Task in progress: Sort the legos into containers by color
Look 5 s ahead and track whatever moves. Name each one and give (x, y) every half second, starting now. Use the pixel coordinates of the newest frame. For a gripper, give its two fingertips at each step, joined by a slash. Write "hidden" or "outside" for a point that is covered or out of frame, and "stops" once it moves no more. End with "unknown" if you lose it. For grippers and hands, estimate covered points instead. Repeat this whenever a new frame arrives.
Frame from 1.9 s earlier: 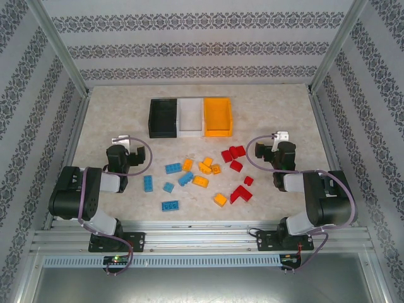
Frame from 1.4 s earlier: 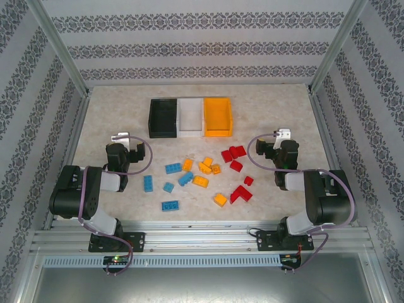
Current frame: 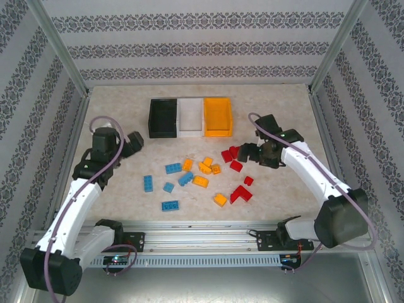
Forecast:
red rectangular lego brick: (236, 166) (236, 166) (234, 166) (233, 166) (234, 166) (231, 149) (222, 122) (214, 122) stops
robot's left gripper: (116, 148)/(137, 137) (140, 182)/(159, 172) (143, 179)/(162, 169) (142, 184)/(161, 175) (141, 186)/(160, 176) (142, 188)/(161, 177) (145, 181)/(164, 172) (141, 188)/(161, 180) (145, 183)/(165, 175) (158, 172)/(177, 166) (161, 173)/(179, 166)
robot's right gripper: (243, 158)/(264, 163) (234, 169)/(251, 170) (226, 167)/(243, 166) (224, 171)/(237, 169) (229, 168)/(237, 167) (230, 154)/(237, 154) (216, 115)/(222, 118) (212, 121)/(220, 123) (210, 118)/(221, 121) (235, 155)/(252, 160) (242, 176)/(257, 186)

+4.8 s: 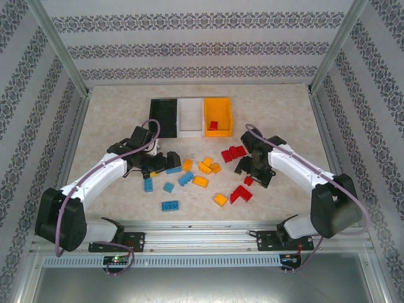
small red square lego brick: (249, 181) (249, 181) (249, 182) (244, 166) (229, 134) (218, 123) (215, 121) stops
long blue lego brick: (148, 184) (148, 184) (148, 184) (148, 184) (148, 184) (148, 184) (148, 184) (148, 184) (148, 184) (153, 160) (157, 137)
robot's left gripper: (160, 172)/(179, 165) (160, 171)/(179, 164) (158, 174)/(177, 166) (155, 178)/(174, 170) (154, 179)/(173, 171) (140, 188)/(162, 181) (137, 193)/(157, 186) (143, 185)/(157, 182) (146, 185)/(153, 184) (146, 143)/(152, 141) (157, 119)/(163, 118)
robot's right gripper: (242, 174)/(259, 183) (242, 173)/(254, 183) (246, 178)/(253, 185) (243, 168)/(248, 173) (226, 126)/(231, 131) (214, 115)/(222, 121) (219, 123)/(230, 130) (227, 154)/(237, 160) (228, 153)/(237, 159) (230, 156)/(238, 162) (233, 162)/(243, 167)

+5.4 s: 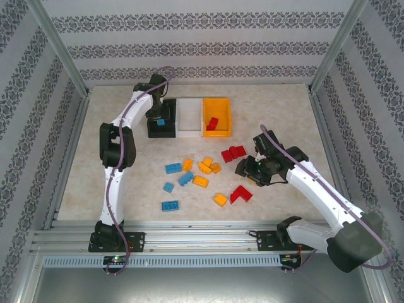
long blue lego brick: (174, 168) (174, 168) (174, 168) (174, 166) (170, 167) (169, 167) (169, 167) (164, 161) (154, 132) (156, 117) (162, 118)
robot's left gripper: (155, 119)/(164, 118) (148, 125)/(162, 123) (162, 177)/(179, 172) (168, 169)/(186, 163) (163, 168)/(181, 164) (158, 164)/(176, 162) (158, 171)/(176, 169) (160, 171)/(173, 170) (150, 147)/(162, 144) (151, 117)/(163, 114) (152, 118)/(165, 114)
robot's right gripper: (238, 174)/(248, 179) (235, 172)/(246, 177) (229, 173)/(242, 179) (231, 177)/(243, 183) (232, 178)/(244, 184) (231, 179)/(243, 185) (230, 177)/(243, 184) (230, 176)/(242, 182) (227, 175)/(240, 181) (231, 173)/(243, 180) (238, 181)/(251, 189)

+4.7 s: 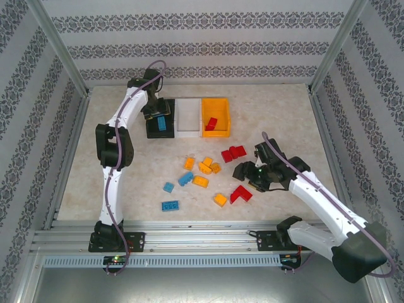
long red lego brick: (244, 193) (244, 193) (244, 193) (244, 193) (244, 193) (246, 188) (241, 172) (236, 156) (216, 119) (219, 123) (219, 123)
long blue lego brick: (159, 115) (164, 119) stops
robot's left gripper: (153, 117)/(164, 114) (151, 118)/(166, 114) (148, 120)/(166, 116) (148, 167)/(168, 164) (143, 170)/(163, 166) (142, 171)/(162, 166) (142, 173)/(162, 169) (145, 180)/(165, 174) (142, 191)/(162, 184) (140, 196)/(160, 190) (146, 195)/(164, 190)
robot's right gripper: (235, 177)/(248, 184) (238, 182)/(251, 189) (240, 182)/(253, 190) (244, 187)/(260, 198) (241, 185)/(257, 201) (239, 185)/(252, 199) (239, 184)/(250, 195) (230, 152)/(241, 163) (209, 115)/(221, 126) (212, 109)/(226, 121) (221, 158)/(237, 167)

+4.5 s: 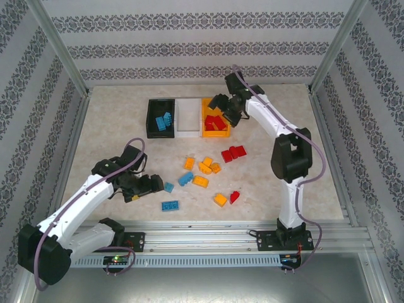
small blue square lego brick: (169, 187) (169, 187) (169, 187) (168, 187) (166, 187) (165, 187) (165, 172) (161, 129) (167, 128) stops
robot's left gripper: (140, 196)/(160, 190) (146, 195)/(164, 190) (157, 185)/(174, 184) (159, 185)/(175, 187) (160, 184)/(174, 187) (162, 185)/(170, 186) (165, 173)/(172, 174) (154, 121)/(161, 121) (152, 117)/(163, 116) (153, 151)/(169, 153) (150, 203)/(172, 198)
robot's right gripper: (212, 109)/(226, 121) (221, 159)/(237, 167) (227, 168)/(243, 176) (231, 167)/(246, 176) (230, 169)/(244, 178) (230, 168)/(244, 177) (229, 168)/(243, 177) (232, 167)/(245, 176) (237, 172)/(251, 182) (231, 174)/(246, 183) (221, 178)/(236, 186)

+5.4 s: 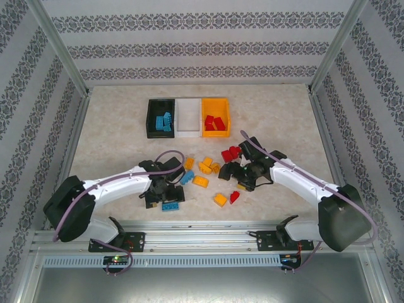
long blue lego brick: (170, 206) (170, 206) (170, 206) (166, 159) (163, 112) (161, 116) stops
robot's left gripper: (157, 205)/(179, 201) (162, 206)/(181, 203) (164, 208)/(178, 206) (157, 155)/(169, 149) (155, 113)/(167, 109) (151, 113)/(166, 109) (149, 125)/(168, 122) (173, 171)/(188, 178) (180, 178)/(192, 185) (183, 179)/(187, 182) (160, 133)/(166, 133)
robot's right gripper: (221, 178)/(237, 186) (223, 181)/(238, 188) (223, 181)/(238, 188) (224, 180)/(239, 188) (231, 181)/(247, 190) (234, 184)/(249, 193) (232, 183)/(248, 192) (234, 180)/(249, 189) (235, 182)/(249, 191) (236, 183)/(250, 193) (233, 181)/(247, 190)

